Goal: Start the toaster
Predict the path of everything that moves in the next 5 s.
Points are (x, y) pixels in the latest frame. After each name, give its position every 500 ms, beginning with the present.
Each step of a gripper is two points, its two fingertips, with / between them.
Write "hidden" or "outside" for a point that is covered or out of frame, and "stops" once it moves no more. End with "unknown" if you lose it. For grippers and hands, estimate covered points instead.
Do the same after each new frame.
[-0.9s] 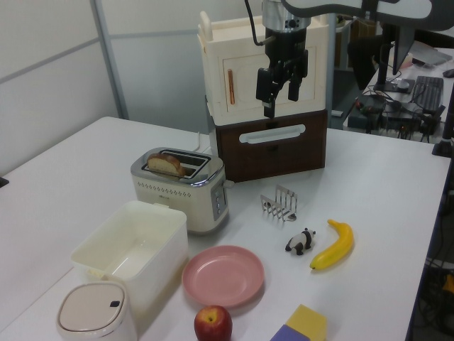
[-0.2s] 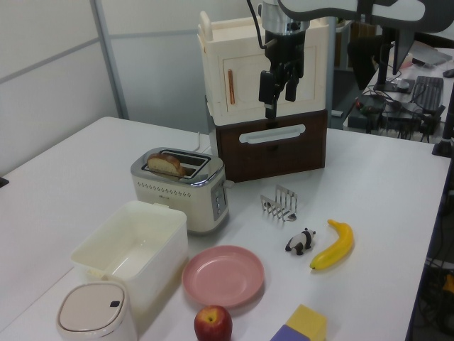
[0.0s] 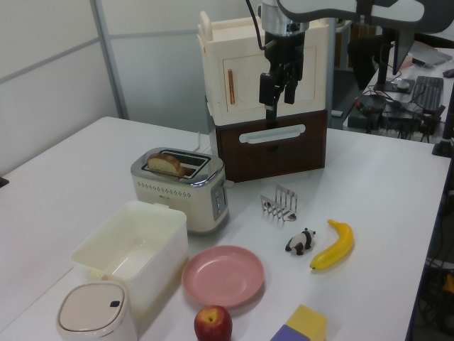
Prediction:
slice of bread: (167, 166) (167, 166) (167, 166) (167, 166) (167, 166) (167, 166) (167, 167) (168, 171) (169, 177) (169, 178) (168, 173)
toaster lever: (228, 184) (228, 184) (228, 184) (228, 184) (228, 184) (228, 184) (228, 186) (229, 193) (230, 201) (230, 202) (230, 195)
gripper: (288, 103)/(271, 118) (269, 125)/(267, 127) (242, 151)/(242, 152) (237, 169)/(237, 169) (236, 174)/(236, 174) (230, 178)/(230, 178) (231, 181)/(231, 181) (232, 188)/(232, 188) (233, 197)/(233, 197) (233, 197)/(233, 198) (233, 187)/(233, 188)

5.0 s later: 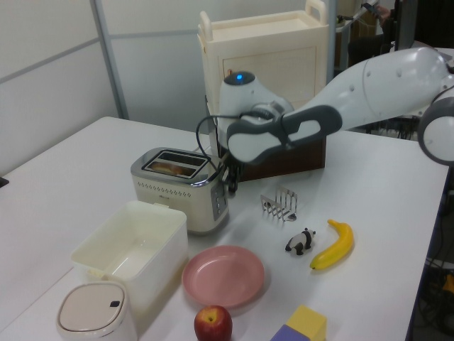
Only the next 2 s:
toaster lever: (230, 195) (228, 184) stops
gripper: (233, 189)/(233, 189) (254, 139)/(254, 139) (279, 118)/(271, 124) (285, 109)/(265, 125) (280, 112)/(260, 129)

